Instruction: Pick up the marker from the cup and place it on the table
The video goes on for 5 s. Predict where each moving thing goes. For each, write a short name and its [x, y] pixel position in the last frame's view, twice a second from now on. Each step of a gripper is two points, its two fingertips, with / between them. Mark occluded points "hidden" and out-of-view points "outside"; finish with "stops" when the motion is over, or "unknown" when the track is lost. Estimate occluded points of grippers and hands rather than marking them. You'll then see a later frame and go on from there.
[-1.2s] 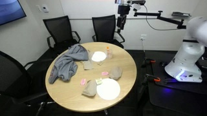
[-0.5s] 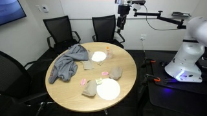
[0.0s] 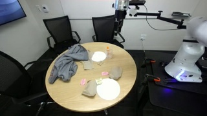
orange marker: [108, 52] [108, 52] [108, 52] [108, 52] [108, 52] [108, 52] [108, 52] [108, 51] [107, 49] [107, 48] [107, 42]
gripper: [119, 32]/[116, 35] [114, 35]/[110, 39] [113, 36]/[108, 40] [113, 38]/[108, 41] [113, 41]/[108, 44] [112, 44]/[108, 46] [110, 46]/[107, 47] [108, 47]/[107, 48] [107, 47]/[106, 48] [107, 44]/[106, 45] [108, 37]/[107, 38]

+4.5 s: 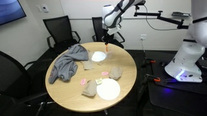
orange marker: [107, 48] [107, 42] [105, 43] [102, 49] [100, 56] [99, 62] [101, 66] [101, 68] [98, 71] [94, 73] [94, 72]
gripper: [107, 44]/[106, 44] [107, 36]/[106, 37] [104, 36]/[103, 37] [101, 43]/[101, 44] [99, 51]/[98, 52] [97, 57]/[97, 58] [98, 61]/[98, 62] [98, 64]/[97, 65] [96, 65]/[96, 67] [94, 62]/[92, 67] [89, 54]/[86, 61]

